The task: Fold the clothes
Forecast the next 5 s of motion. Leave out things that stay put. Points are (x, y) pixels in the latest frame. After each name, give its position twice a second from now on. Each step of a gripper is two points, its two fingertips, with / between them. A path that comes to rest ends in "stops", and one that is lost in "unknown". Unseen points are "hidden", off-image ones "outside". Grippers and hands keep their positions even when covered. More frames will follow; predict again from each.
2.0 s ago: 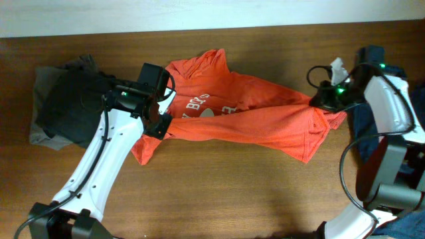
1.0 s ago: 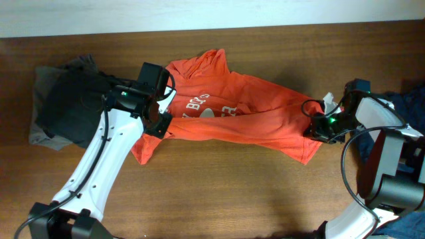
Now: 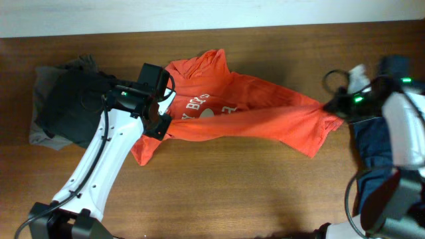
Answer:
orange t-shirt: (238, 108) (259, 94) (249, 115) (239, 136) (266, 98) (203, 105) (246, 120) (244, 116) (242, 114) (243, 114) (239, 113)
robot's left gripper: (150, 126)/(150, 126) (150, 98)/(151, 98) (70, 54)/(71, 55) (88, 65)/(89, 65) (134, 40)/(135, 40) (87, 79)/(88, 79) (129, 37)/(129, 38) (165, 36)/(180, 45) (111, 35)/(136, 43) (167, 108)/(167, 108) (136, 92)/(136, 92)
robot's right gripper: (327, 107)/(327, 108) (375, 53)/(375, 53) outside outside outside outside (381, 34)/(381, 34) (315, 26)/(328, 31) (367, 46)/(383, 58) (354, 58)/(357, 60) (347, 65)/(350, 67)

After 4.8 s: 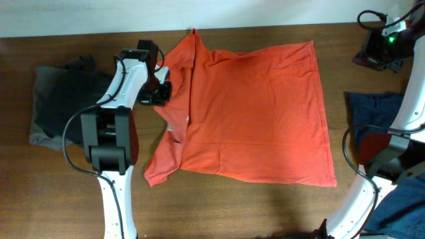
orange t-shirt: (244, 114) (233, 111) (235, 110) (240, 110) (233, 109) (225, 108) (227, 108) (230, 108) (233, 109) (233, 110) (229, 113)
robot's left gripper: (163, 104)/(163, 104) (129, 86)/(129, 86) (137, 67)/(149, 64) (142, 97)/(151, 96) (154, 116)/(154, 116) (130, 103)/(135, 103) (130, 104)/(135, 104) (120, 98)/(135, 97) (138, 142)/(152, 140) (151, 155)/(152, 155) (130, 164)/(132, 164)
robot's right gripper: (353, 60)/(355, 62) (325, 87)/(326, 88) (323, 103)/(323, 103) (339, 95)/(340, 95) (338, 95)/(338, 95) (308, 125)/(308, 125) (330, 128)/(330, 128) (332, 115)/(339, 119) (332, 121)/(346, 129) (313, 163)/(315, 164) (311, 174)/(311, 174)

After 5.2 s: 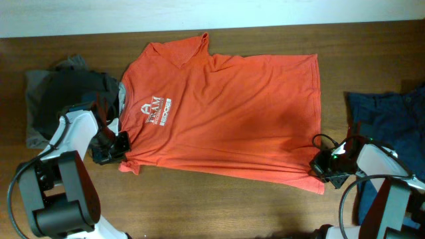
orange t-shirt: (224, 115) (219, 118) (220, 118) (220, 118) (220, 118) (219, 121) (219, 124) stops
robot's left gripper: (124, 161)/(126, 161) (104, 166)/(115, 162) (116, 174)/(128, 168) (129, 185)/(138, 179) (138, 184)/(138, 184) (111, 129)/(111, 129) (104, 149)/(115, 142) (149, 181)/(156, 179) (148, 160)/(158, 157) (156, 182)/(156, 182) (151, 152)/(152, 152)
robot's right gripper: (311, 174)/(311, 174) (316, 177)/(316, 177) (318, 164)/(327, 171) (330, 137)/(344, 147) stops

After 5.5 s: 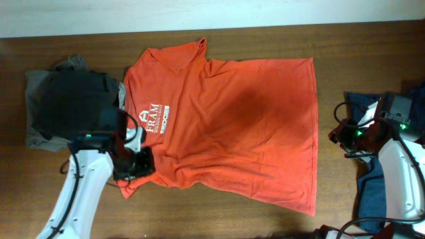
robot's left gripper: (148, 172)/(154, 170) (151, 178)/(161, 175) (154, 186)/(163, 182) (156, 178)/(163, 175) (162, 189)/(170, 184) (158, 191)/(167, 187) (158, 191)/(169, 187) (165, 192)/(165, 192) (159, 190)/(167, 187) (165, 187)/(169, 185) (167, 194)/(167, 194)

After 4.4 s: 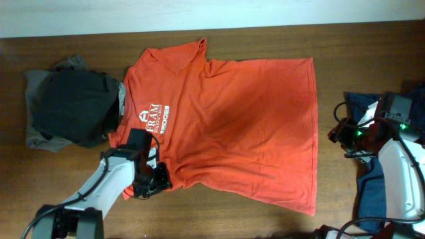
robot's left gripper: (161, 190)/(171, 186) (169, 191)/(169, 191) (160, 187)/(160, 187) (159, 180)/(159, 180) (172, 199)/(172, 199) (161, 189)/(161, 189) (146, 163)/(146, 163) (146, 160)/(146, 160) (109, 135)/(109, 135) (125, 152)/(127, 151) (134, 181)/(136, 180)
robot's right gripper: (330, 134)/(345, 146) (330, 134)/(345, 146) (330, 134)/(345, 146) (330, 134)/(345, 146) (330, 134)/(345, 146) (330, 133)/(345, 145) (330, 133)/(345, 145) (330, 133)/(345, 145) (331, 135)/(337, 139) (310, 145)/(312, 146) (319, 134)/(320, 136)

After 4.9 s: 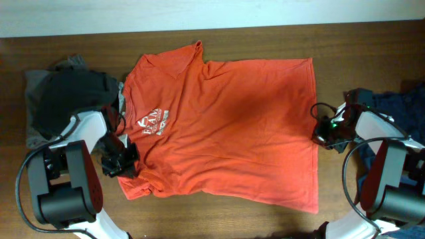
robot's left gripper: (135, 178)/(137, 178) (117, 152)/(120, 151) (126, 155)/(132, 154) (131, 172)/(138, 171) (134, 177)/(134, 177) (117, 150)/(117, 150) (121, 152)/(121, 152) (115, 161)/(115, 161) (119, 156)/(119, 156) (120, 155)/(120, 155) (122, 153)/(122, 153)
robot's right gripper: (314, 138)/(316, 140) (335, 130)/(335, 130) (328, 129)/(332, 133) (328, 128)/(332, 133) (328, 128)/(332, 133) (328, 129)/(332, 133) (324, 135)/(331, 142) (305, 158)/(313, 164) (309, 172)/(324, 185) (299, 202)/(311, 216) (302, 207)/(310, 216)

